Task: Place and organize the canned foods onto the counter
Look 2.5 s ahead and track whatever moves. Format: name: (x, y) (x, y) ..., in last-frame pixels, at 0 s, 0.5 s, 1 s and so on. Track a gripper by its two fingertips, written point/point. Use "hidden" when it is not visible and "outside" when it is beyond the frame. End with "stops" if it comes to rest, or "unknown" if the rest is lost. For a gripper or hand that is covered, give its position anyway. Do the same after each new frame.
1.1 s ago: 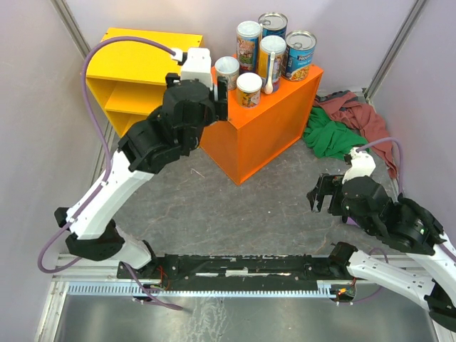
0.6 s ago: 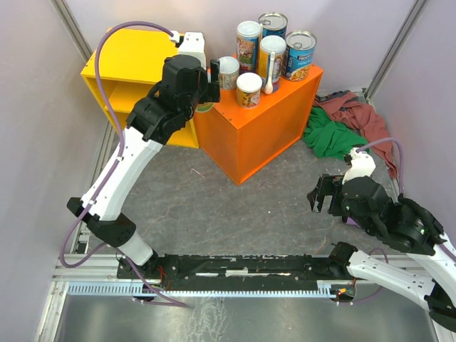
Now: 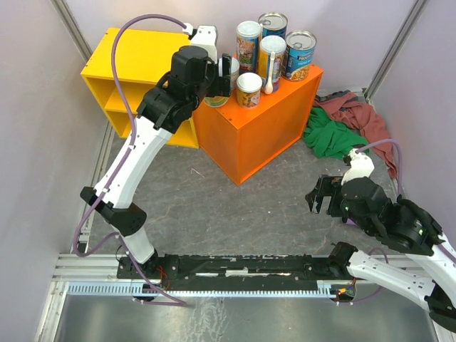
robot's left gripper: (203, 75)/(228, 78) (209, 76)/(233, 79) (205, 74)/(234, 78) (200, 76)/(229, 76) (172, 111)/(202, 106) (182, 170)/(209, 170)
robot's right gripper: (306, 196)/(332, 195) (306, 197)/(332, 197) (305, 198)/(332, 197) (305, 198)/(332, 198) (323, 188)/(353, 190) (328, 187)/(359, 190)

